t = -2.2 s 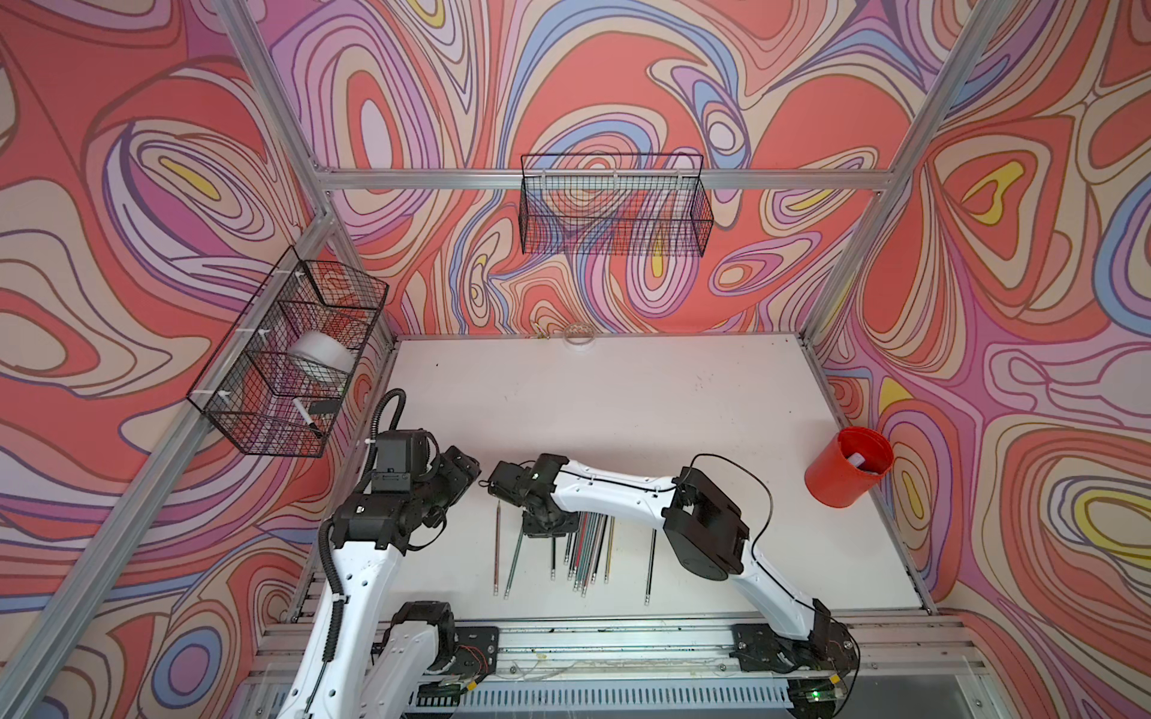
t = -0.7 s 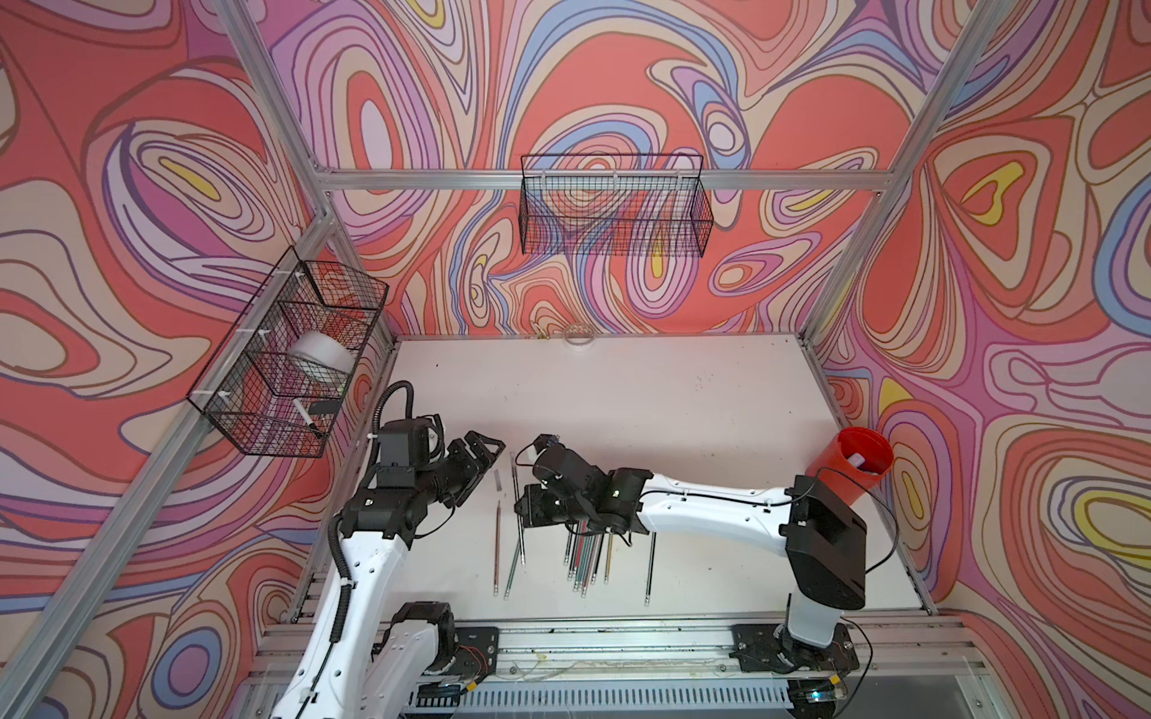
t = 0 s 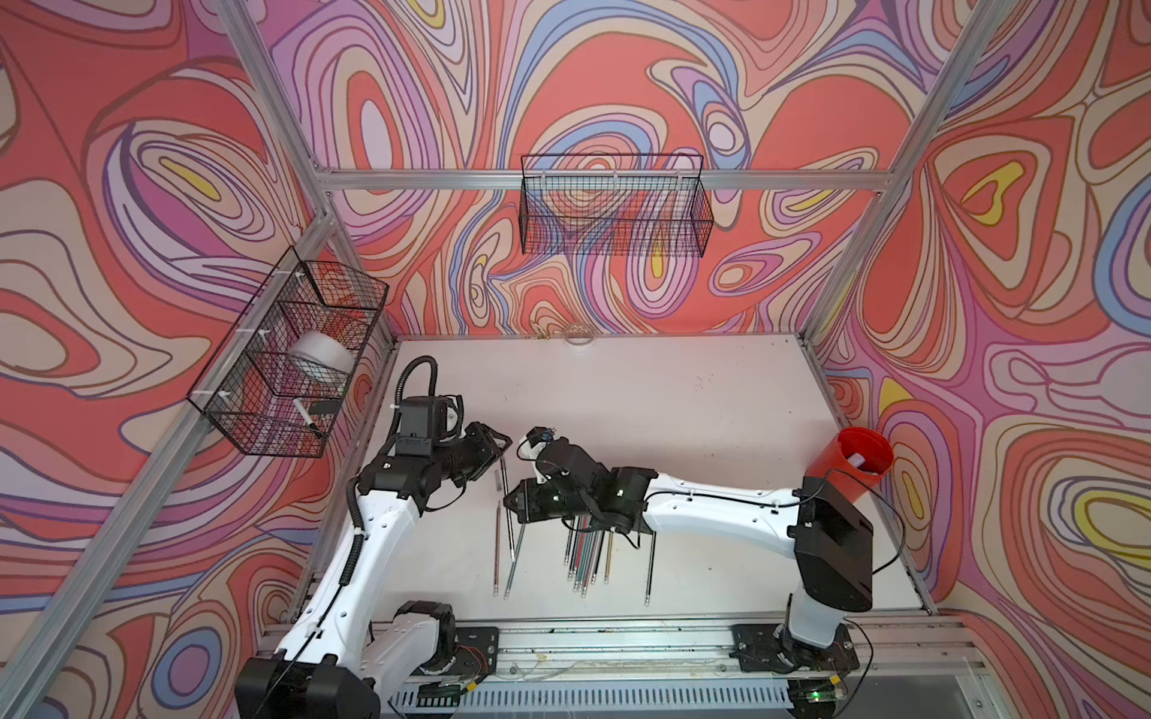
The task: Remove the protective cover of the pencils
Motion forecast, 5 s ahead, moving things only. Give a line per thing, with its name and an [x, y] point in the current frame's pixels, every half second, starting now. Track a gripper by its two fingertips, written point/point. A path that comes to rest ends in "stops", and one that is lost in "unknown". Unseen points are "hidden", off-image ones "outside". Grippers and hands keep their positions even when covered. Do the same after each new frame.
dark blue pencil: [509, 503] [509, 502] [516, 503] [528, 506] [541, 512] [557, 526] [558, 535] [548, 543] [534, 552] stops
robot's left gripper: [500, 452]/[511, 441] [498, 446]/[502, 443] [503, 446]/[506, 443] [501, 444]/[504, 441] [494, 428]/[498, 425] [515, 446]/[518, 444] [524, 458]/[527, 457] [523, 466]/[526, 465] stops
robot's right gripper: [505, 502]/[506, 502] [504, 499]/[505, 499] [492, 497]/[500, 496] [502, 505]/[502, 505] [522, 510]/[523, 510] [553, 534]/[553, 534] [553, 545]/[554, 545] [543, 546]/[549, 547] [532, 545]/[536, 545] [528, 544]/[535, 544] [530, 535]/[540, 535]

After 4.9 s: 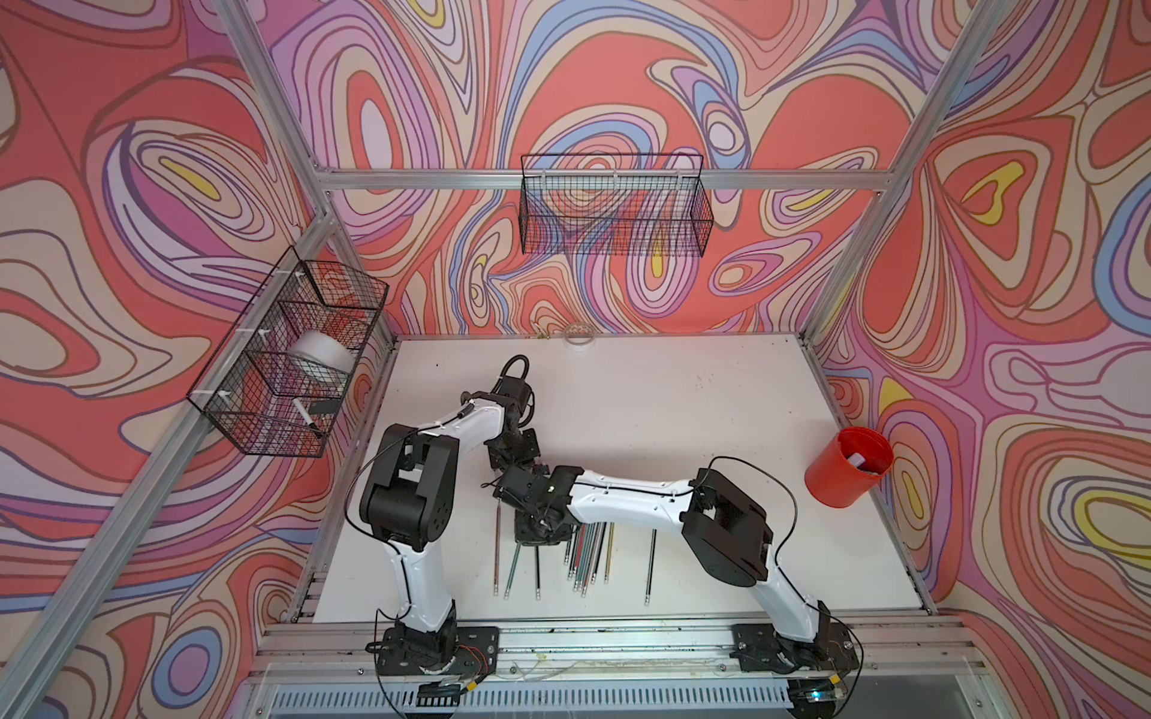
black pencil: [572, 523] [572, 523] [572, 523] [572, 523] [572, 523] [570, 521] [568, 521] [561, 514] [551, 499] [536, 491] [530, 489]
robot's left gripper: [522, 469]/[531, 466] [518, 468]/[532, 464] [512, 446]/[529, 440] [486, 448]/[507, 438] [455, 448]/[481, 431] [458, 449]/[483, 431] [454, 442]/[482, 423] [467, 434]/[497, 413] [496, 431]/[520, 410] [526, 439]/[546, 423] [532, 436]/[544, 427]
robot's right gripper: [529, 538]/[538, 537] [540, 505]/[550, 505] [573, 498]/[578, 499] [567, 503]/[572, 503] [569, 506]/[575, 507] [569, 510]/[575, 510] [569, 510]/[570, 510] [562, 509]/[563, 509] [549, 484]/[550, 484] [535, 476]/[535, 476] [529, 474]/[529, 474]

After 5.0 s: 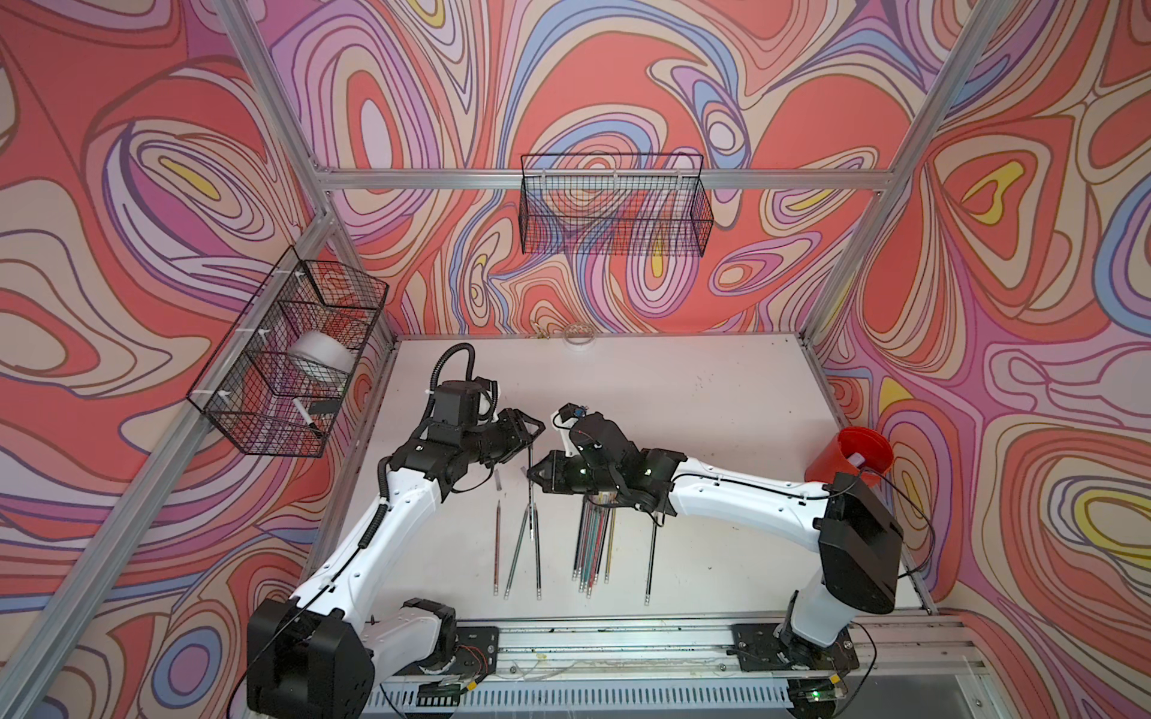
black pencil: [530, 489] [531, 489] [536, 489] [544, 493] [550, 514] [557, 532] [561, 539] [553, 540] [544, 546] [534, 547] [527, 548]
translucent pencil cap: [530, 444] [530, 444] [529, 441] [531, 439] [524, 442] [520, 451] [519, 469] [519, 478] [520, 482] hidden hidden
robot's left gripper: [532, 436]/[544, 427] [534, 434]/[541, 429] [533, 434]/[536, 432] [534, 430]/[537, 429] [522, 409]/[525, 408] [517, 442]/[520, 441] [518, 465]/[521, 464] [518, 470]/[521, 469] [516, 475]/[523, 472] [514, 475]/[523, 471] [508, 458]/[520, 453]
robot's right gripper: [529, 474]/[529, 474] [528, 476]/[529, 476] [527, 475]/[531, 476] [524, 477]/[525, 477] [530, 501]/[530, 501] [547, 530]/[548, 530] [552, 537]/[553, 537] [547, 536]/[550, 537] [545, 536]/[550, 537] [530, 537]/[532, 537] [526, 533]/[531, 533]

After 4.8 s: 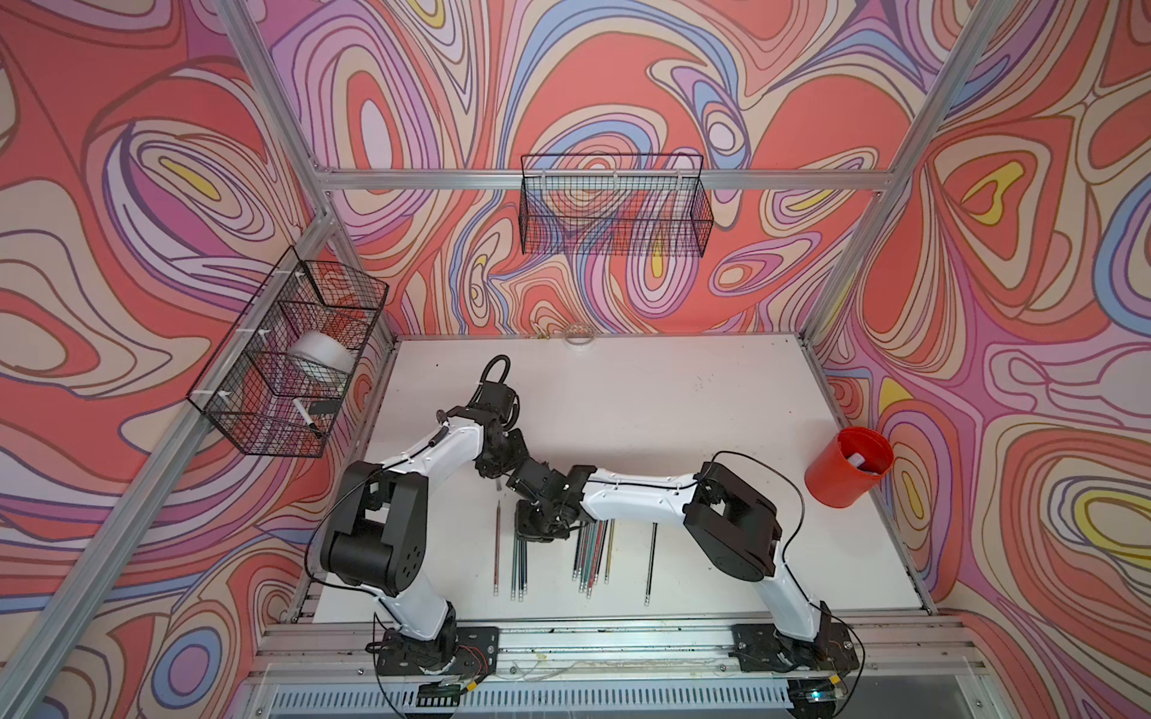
black pencil: [579, 536] [579, 536] [579, 536] [579, 536] [578, 536] [575, 535] [571, 532] [559, 524] [543, 516] stops
robot's left gripper: [510, 467]/[522, 462] [489, 429]/[507, 420] [457, 436]/[482, 421] [421, 418]/[459, 407] [404, 439]/[447, 432] [401, 439]/[445, 430] [455, 452]/[488, 437] [495, 461]/[521, 445] [512, 457]/[535, 442] [530, 462]/[546, 451] [535, 461]/[540, 458]
robot's right gripper: [523, 537]/[525, 537] [543, 506]/[549, 506] [576, 510]/[580, 510] [582, 518]/[585, 518] [577, 519]/[580, 520] [577, 520]/[578, 520] [572, 517]/[573, 517] [558, 510]/[559, 510] [541, 501]/[542, 501] [532, 496]/[533, 496] [532, 496]/[533, 496]

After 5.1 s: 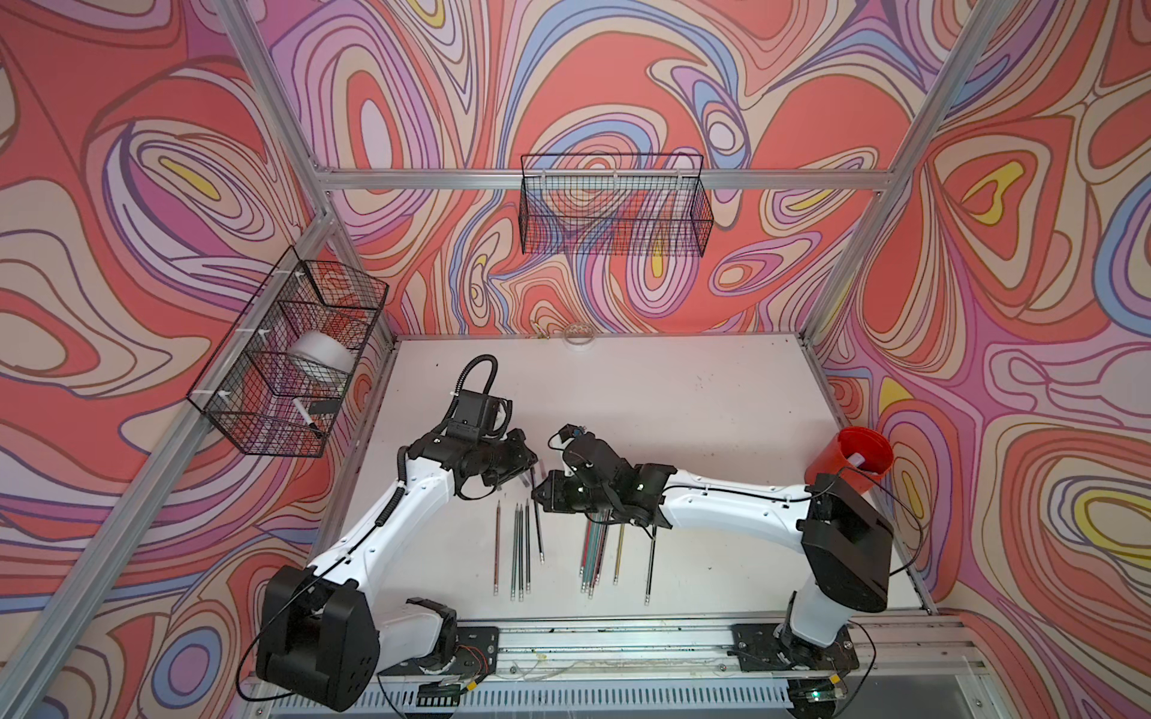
black pencil: [538, 510] [543, 510] [546, 521] [555, 536] [556, 544] [547, 547] [541, 546] stops
translucent pencil cap: [532, 466] [534, 464] [528, 461] [520, 463] hidden hidden hidden hidden hidden [513, 484] [513, 484]
robot's left gripper: [534, 461]/[538, 459] [537, 459]/[540, 457] [530, 456]/[533, 454] [519, 458]/[522, 456] [509, 462]/[512, 461] [509, 465]/[513, 463] [510, 475]/[513, 474] [511, 481]/[514, 480] [511, 484]/[516, 482] [510, 480]/[520, 476] [506, 466]/[521, 459]
robot's right gripper: [532, 496]/[533, 496] [532, 497]/[534, 497] [529, 500]/[530, 501] [550, 525]/[551, 525] [556, 544]/[557, 544] [546, 542]/[547, 542] [534, 538]/[536, 538] [533, 538]/[537, 538] [530, 538]/[537, 538] stops

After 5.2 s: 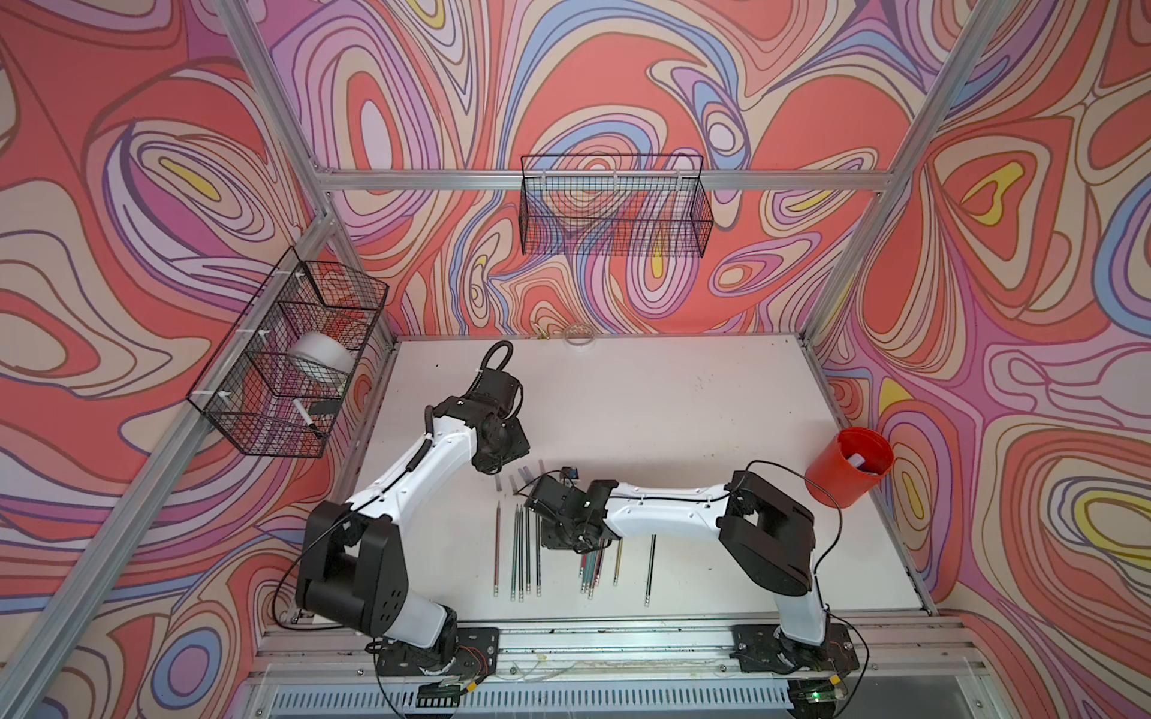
red pencil: [583, 537] [583, 537] [583, 537] [583, 537] [583, 537] [582, 535] [579, 534] [574, 526] [562, 510] [551, 502] [549, 502]
robot's left gripper: [502, 459]/[521, 450] [498, 438]/[520, 417] [516, 467]/[539, 445] [496, 457]/[522, 435] [493, 462]/[518, 439] [493, 462]/[518, 440] [493, 465]/[518, 443] [499, 465]/[523, 442] [519, 457]/[540, 438] [536, 458]/[554, 443] [545, 449]/[550, 445]
robot's right gripper: [551, 536]/[561, 536] [590, 514]/[598, 516] [589, 525]/[596, 526] [579, 522]/[584, 522] [582, 526]/[588, 526] [583, 528]/[588, 529] [580, 527]/[581, 527] [576, 526]/[577, 526] [560, 503]/[561, 503] [549, 496]/[550, 496] [547, 500]/[548, 499]

